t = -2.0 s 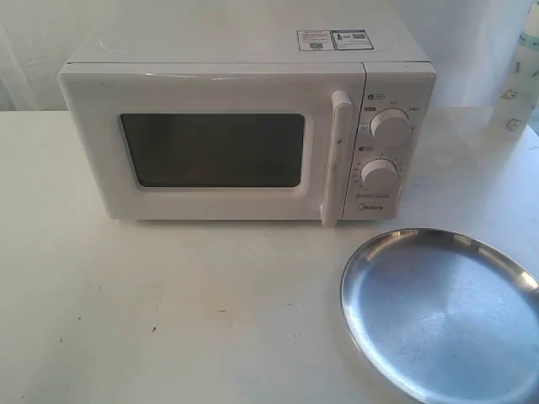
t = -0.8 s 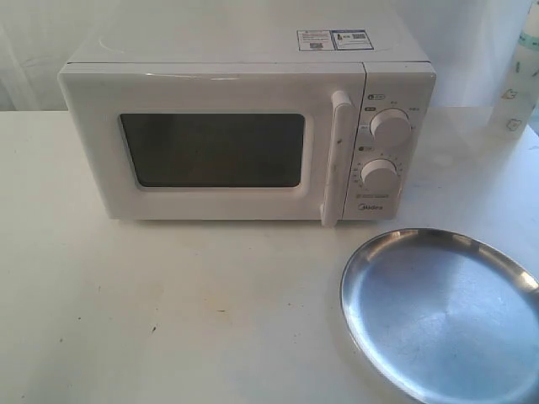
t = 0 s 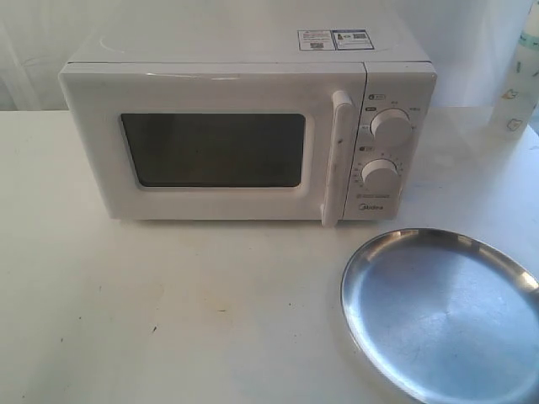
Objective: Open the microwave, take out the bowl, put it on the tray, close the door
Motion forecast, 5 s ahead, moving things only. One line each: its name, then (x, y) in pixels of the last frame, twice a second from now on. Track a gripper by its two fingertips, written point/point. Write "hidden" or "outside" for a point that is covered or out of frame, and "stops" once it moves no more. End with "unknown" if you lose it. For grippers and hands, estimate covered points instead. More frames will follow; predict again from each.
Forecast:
black robot gripper: outside outside outside outside (363, 159)/(362, 150) (348, 159)/(353, 148) (330, 158)/(342, 146) (326, 158)/(340, 146) stops

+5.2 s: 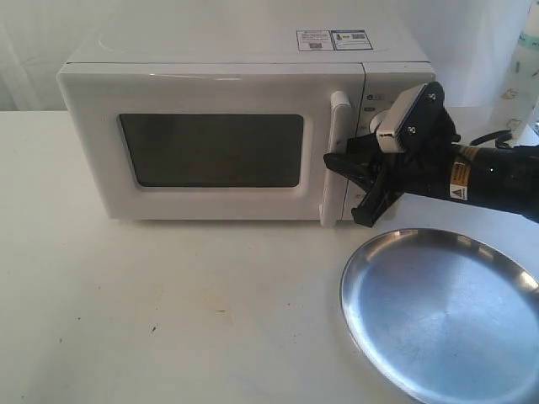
white microwave door: (217, 141) (217, 141) (214, 152) (211, 162) (211, 164) (213, 163) (195, 185) (165, 221) (115, 246) (68, 251) (71, 251)
beige bowl: hidden hidden hidden hidden hidden hidden hidden hidden (224, 146) (224, 146) (239, 158)
black robot gripper: (324, 159)/(339, 146) (325, 161)/(339, 146) (310, 180)/(321, 162) (295, 199)/(303, 178) (296, 205)/(301, 186) (300, 207)/(303, 192) (294, 194)/(295, 182) (280, 171)/(280, 161) (261, 163)/(263, 153) (219, 181)/(231, 159) (195, 207)/(214, 171)

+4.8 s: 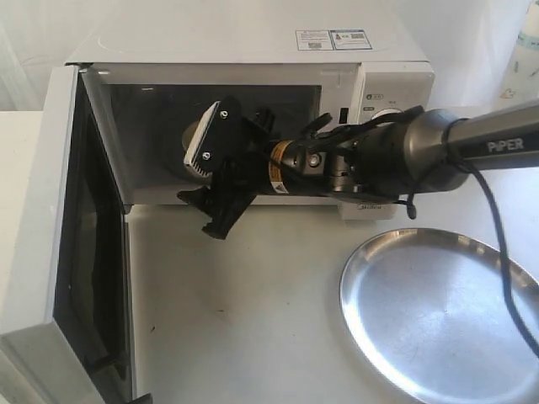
white microwave door: (71, 251) (71, 251) (71, 251) (71, 251) (71, 251) (71, 251) (71, 251) (102, 227) (154, 188) (206, 149) (216, 141)
beige bowl: (224, 146) (263, 178) (301, 210) (368, 230) (477, 233) (471, 243) (465, 253) (463, 258) stops
black robot gripper: (179, 196)/(199, 157) (221, 223)/(236, 193) (263, 250)/(273, 230) (329, 261)/(335, 248) (428, 246)/(436, 236) outside outside outside outside (139, 178)/(143, 168) (215, 173)/(220, 164)

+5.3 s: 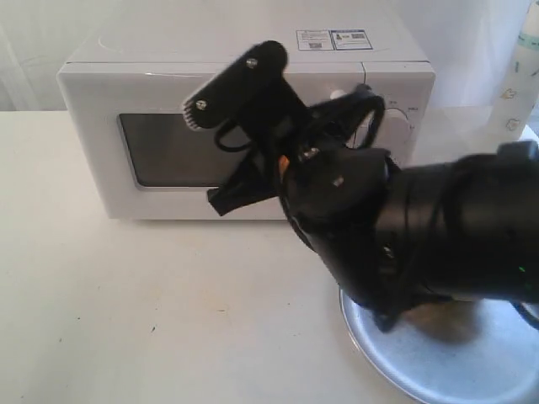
black robot gripper: (271, 168)/(278, 162) (404, 218)/(412, 215) (449, 242)/(458, 240) outside outside outside outside outside outside outside outside

